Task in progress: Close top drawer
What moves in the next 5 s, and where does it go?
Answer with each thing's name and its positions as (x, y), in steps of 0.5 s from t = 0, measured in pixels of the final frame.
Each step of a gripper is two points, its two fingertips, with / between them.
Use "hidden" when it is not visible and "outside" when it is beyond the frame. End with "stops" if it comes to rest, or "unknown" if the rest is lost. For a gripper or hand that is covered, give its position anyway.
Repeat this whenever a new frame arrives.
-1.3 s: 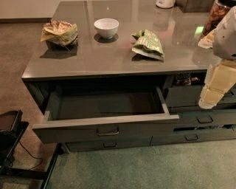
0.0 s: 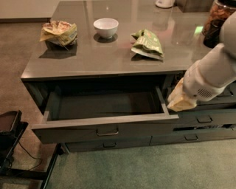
gray drawer with metal handle: (106, 113) (106, 113) (106, 113) (106, 113) (106, 113) (106, 113) (106, 113) (106, 113) (106, 112) (106, 111) (105, 107)
robot gripper with yellow fingers: (169, 107)/(169, 100) (156, 122)/(156, 118) (150, 138)/(148, 136) (149, 139)/(147, 136) (146, 141)/(145, 138) (145, 137)/(143, 134) (144, 136)/(143, 134) (144, 137)/(143, 135) (142, 134)/(142, 132) (140, 130)/(140, 128) (137, 124)/(137, 122)

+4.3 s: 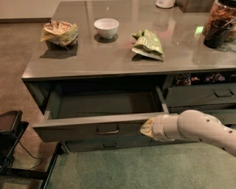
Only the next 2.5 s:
gray drawer with metal handle: (106, 112) (106, 109) (105, 105) (105, 102) (104, 100) (104, 99)
robot gripper with yellow fingers: (141, 132)/(140, 130) (138, 126)/(138, 124) (135, 121)/(135, 118) (132, 115)/(132, 112) (129, 109)/(129, 107) (127, 106)/(127, 104)

